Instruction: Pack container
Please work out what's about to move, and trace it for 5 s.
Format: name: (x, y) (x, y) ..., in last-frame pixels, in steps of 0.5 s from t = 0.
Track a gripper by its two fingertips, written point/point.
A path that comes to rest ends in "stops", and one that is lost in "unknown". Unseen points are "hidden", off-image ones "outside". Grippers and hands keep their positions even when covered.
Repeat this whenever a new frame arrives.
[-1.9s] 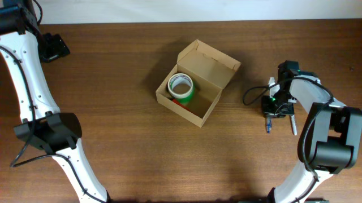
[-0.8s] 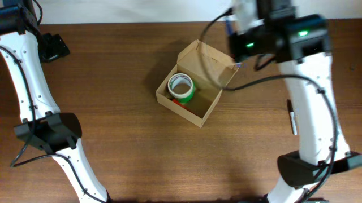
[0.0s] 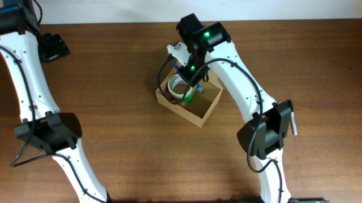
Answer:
blue pen: (188, 78) (186, 91) (181, 96) (177, 100) hidden hidden hidden hidden hidden hidden hidden
robot's right gripper: (188, 80)/(188, 80) (188, 95)/(188, 94) (179, 102)/(179, 101) (179, 103)/(179, 103) (181, 112)/(183, 110) (177, 107)/(182, 102) (196, 66)/(204, 60) (312, 82)/(345, 81) (296, 111)/(316, 109) (288, 118)/(304, 117) (292, 117)/(296, 117)

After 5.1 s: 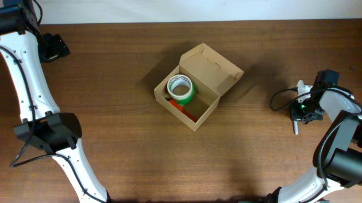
grey marker with black cap: (295, 117) (306, 75) (266, 68) (202, 79) (185, 85) (180, 98) (178, 107) (183, 108) stops
robot's left gripper: (34, 72)/(63, 58) (34, 72)/(63, 58) (34, 72)/(63, 58) (34, 72)/(63, 58) (34, 72)/(63, 58) (34, 72)/(63, 58) (34, 72)/(63, 58) (34, 72)/(63, 58) (34, 72)/(63, 58) (21, 68)/(52, 55) (40, 57)/(68, 42)
robot's right gripper: (294, 117)/(295, 117) (300, 82)/(300, 82) (231, 63)/(232, 63) (190, 79)/(190, 79) (183, 81)/(183, 81) (184, 98)/(184, 98) (175, 108)/(176, 108) (173, 112)/(179, 107) (171, 77)/(177, 72) (291, 37)/(291, 37) (278, 78)/(278, 78)

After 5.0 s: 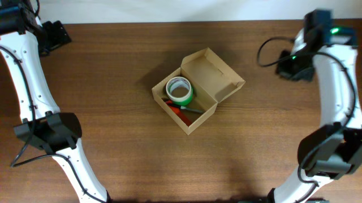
grey marker with black cap: (186, 108) (186, 108) (187, 103) (187, 101) (186, 100) (186, 100) (186, 100) (186, 100) (186, 99) (185, 97) (184, 97)
cardboard box with hinged lid: (198, 90) (196, 90) (189, 83) (185, 79) (183, 78) (183, 78) (183, 78) (183, 78) (182, 77) (179, 72) (177, 71)
green tape roll: (179, 91) (179, 91) (175, 90) (173, 90) (171, 90) (171, 90) stops
red utility knife: (178, 113) (178, 113) (183, 109) (185, 106) hidden hidden hidden hidden (186, 104) hidden hidden
robot's left gripper: (40, 57)/(68, 42) (78, 51)/(101, 47) (83, 49)/(109, 46) (86, 53)/(112, 50) (112, 53)/(116, 53) (148, 66)/(148, 66) (153, 62)/(153, 62) (156, 62)/(156, 62) (163, 61)/(163, 61) (156, 49)/(156, 49) (154, 42)/(154, 42)
robot's right gripper: (278, 78)/(278, 78) (233, 95)/(234, 95) (222, 69)/(222, 69) (216, 68)/(217, 68) (222, 65)/(222, 65) (232, 75)/(232, 75) (218, 73)/(218, 73) (210, 70)/(210, 70) (209, 66)/(209, 66) (207, 58)/(207, 58) (203, 52)/(203, 52)

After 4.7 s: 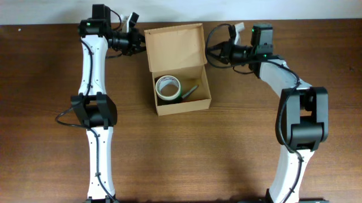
cardboard box with hinged lid: (178, 69) (176, 73) (175, 77) (174, 81) (176, 84) (178, 89) (180, 94) stops
green tape roll: (169, 89) (168, 92) (167, 95) (167, 97) (167, 97) (167, 97) (167, 97) hidden hidden hidden hidden
robot's left gripper: (155, 44)/(155, 44) (157, 45)/(157, 45) (164, 45)/(164, 45) (167, 48)/(167, 48) (176, 50)/(176, 50) (188, 53)/(188, 53) (187, 53)/(187, 53) (162, 52)/(162, 52) (155, 86)/(155, 86) (157, 89)/(157, 89) (161, 95)/(161, 95)
robot's right gripper: (206, 51)/(206, 51) (204, 48)/(204, 48) (200, 51)/(200, 51) (199, 45)/(199, 45) (201, 47)/(201, 47) (207, 44)/(207, 44) (218, 52)/(218, 52) (229, 64)/(229, 64) (212, 70)/(212, 70) (211, 86)/(211, 86) (211, 92)/(211, 92)

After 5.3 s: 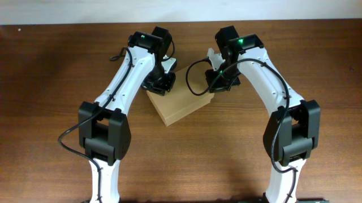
cardboard box with hinged lid: (180, 94) (180, 94) (181, 94) (182, 94) (186, 92) (188, 91) (189, 91) (186, 92) (184, 92) stops
robot's left gripper: (163, 94)/(163, 94) (144, 89)/(144, 89) (140, 98)/(140, 98) (146, 97)/(146, 97) (152, 89)/(152, 89) (156, 82)/(156, 82) (159, 79)/(159, 79) (158, 78)/(158, 78) (158, 80)/(158, 80) (154, 81)/(154, 81) (109, 69)/(109, 69)
robot's right gripper: (211, 91)/(211, 91) (228, 74)/(228, 74) (230, 74)/(230, 74) (230, 74)/(230, 74) (230, 72)/(230, 72) (234, 77)/(234, 77) (219, 100)/(219, 100) (216, 99)/(216, 99) (215, 84)/(215, 84) (214, 79)/(214, 79) (254, 63)/(254, 63)

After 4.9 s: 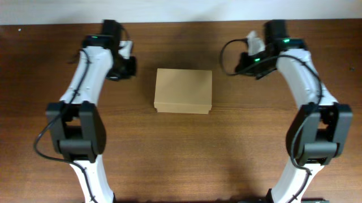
robot's left gripper: (127, 76)/(127, 76) (66, 43)/(89, 39) (60, 44)/(89, 39) (60, 44)/(89, 39) (60, 44)/(89, 39) (60, 44)/(89, 39) (60, 44)/(90, 39) (60, 44)/(90, 39) (60, 44)/(90, 39) (61, 45)/(90, 39) (61, 52)/(98, 48)
robot's right gripper: (238, 69)/(238, 69) (266, 42)/(283, 42) (261, 45)/(289, 46) (260, 51)/(288, 52) (235, 52)/(267, 42) (255, 117)/(288, 109) (249, 132)/(279, 125) (245, 136)/(273, 129) stops

